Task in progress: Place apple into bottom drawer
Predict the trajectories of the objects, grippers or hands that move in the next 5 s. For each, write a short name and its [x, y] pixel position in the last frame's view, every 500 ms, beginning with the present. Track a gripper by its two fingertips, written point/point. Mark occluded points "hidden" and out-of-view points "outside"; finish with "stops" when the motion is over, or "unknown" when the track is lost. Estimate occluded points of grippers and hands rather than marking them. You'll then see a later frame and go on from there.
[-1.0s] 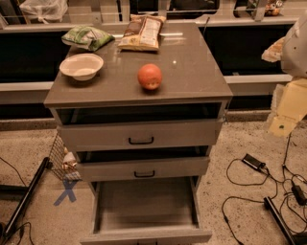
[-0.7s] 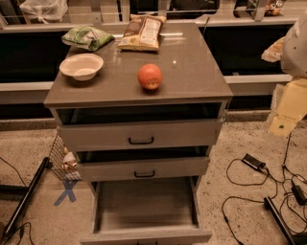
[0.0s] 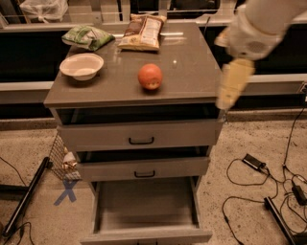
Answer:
red apple: [150, 77] [150, 77] [150, 77] [150, 77] [150, 77] [151, 76] [151, 75] [162, 75] [190, 77] [191, 78] [186, 100]
robot gripper: [223, 107]/[222, 93] [190, 90]/[189, 77] [166, 86]/[165, 73] [151, 90]/[150, 75] [144, 95]/[143, 77] [146, 94]/[145, 75] [149, 92]/[147, 72] [160, 93]/[157, 71] [189, 96]/[185, 71] [189, 98]/[185, 72] [183, 119]/[181, 92]

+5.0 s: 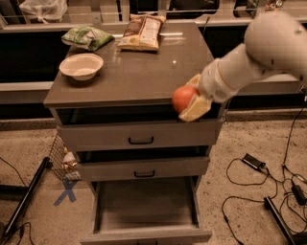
red apple: [186, 100] [186, 132] [185, 144] [176, 165] [167, 190] [165, 188] [161, 182] [157, 194] [153, 206] stops
robot gripper: [183, 119]/[181, 92] [183, 150]/[180, 124] [182, 161]/[179, 135] [172, 180]/[171, 155] [165, 205]/[163, 181] [163, 203]/[161, 179] [158, 196]/[157, 173] [154, 207]/[153, 186] [151, 218]/[149, 199] [150, 220]/[150, 201] [149, 218]/[151, 201]

